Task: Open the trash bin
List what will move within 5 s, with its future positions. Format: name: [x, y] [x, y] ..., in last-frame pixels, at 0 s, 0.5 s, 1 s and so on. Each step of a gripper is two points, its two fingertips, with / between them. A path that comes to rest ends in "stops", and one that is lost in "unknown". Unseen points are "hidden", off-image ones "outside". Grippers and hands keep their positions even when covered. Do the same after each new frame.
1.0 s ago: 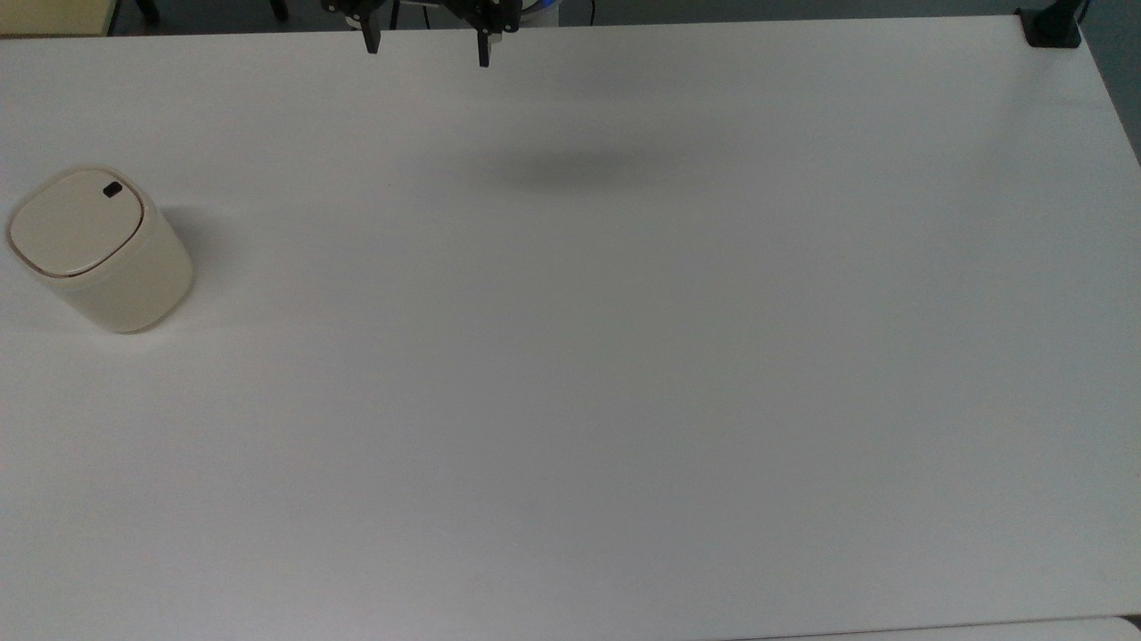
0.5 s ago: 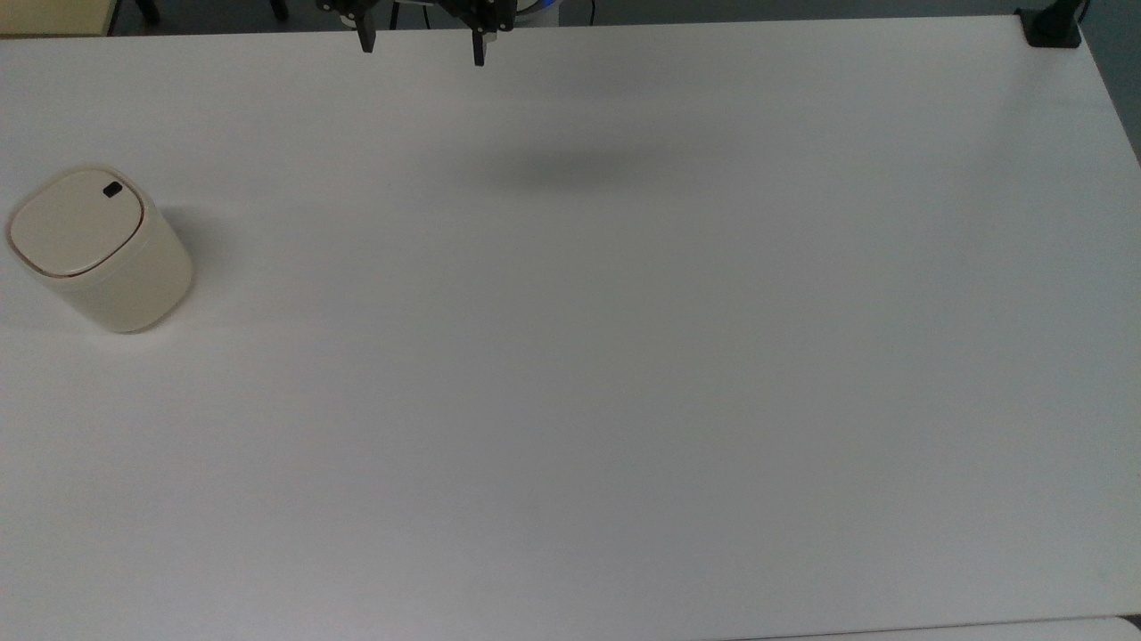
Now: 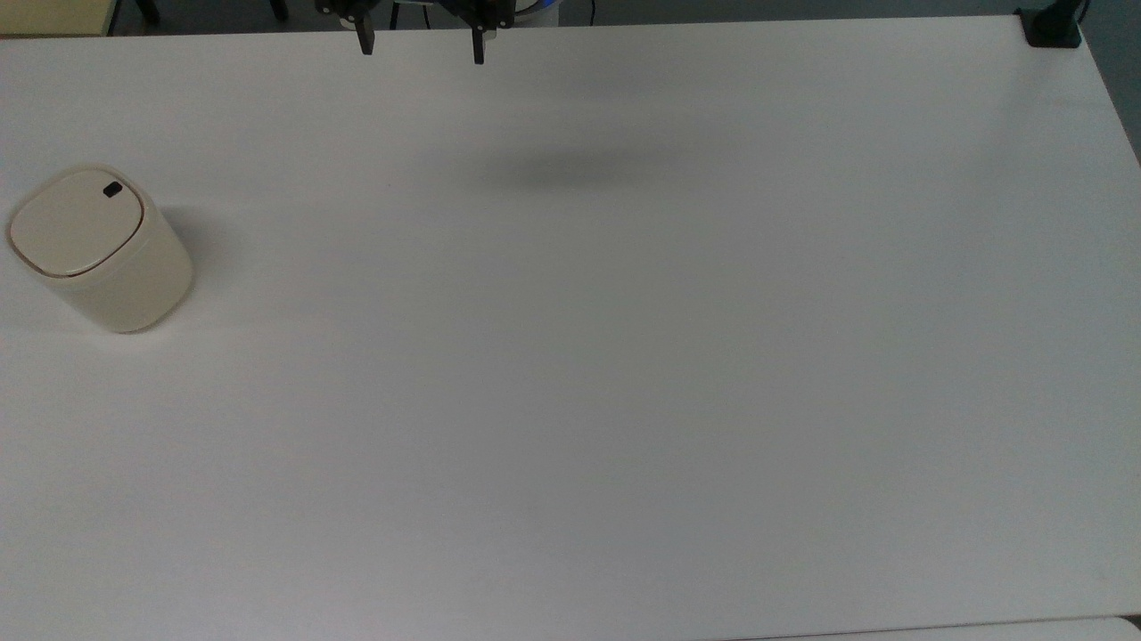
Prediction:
cream trash bin lid: [75, 223] [75, 223] [75, 223] [75, 223] [75, 223] [75, 223] [75, 223] [47, 229] [23, 235] stops
gripper: [375, 52]/[476, 58] [412, 66]/[434, 67] [392, 68]/[393, 68] [184, 127]/[185, 127] [108, 165]/[109, 165] [107, 195]/[107, 195] [108, 196]/[109, 197] [116, 182]/[117, 182] [313, 147]/[317, 147] [397, 94]/[438, 97] [362, 83]/[464, 92]

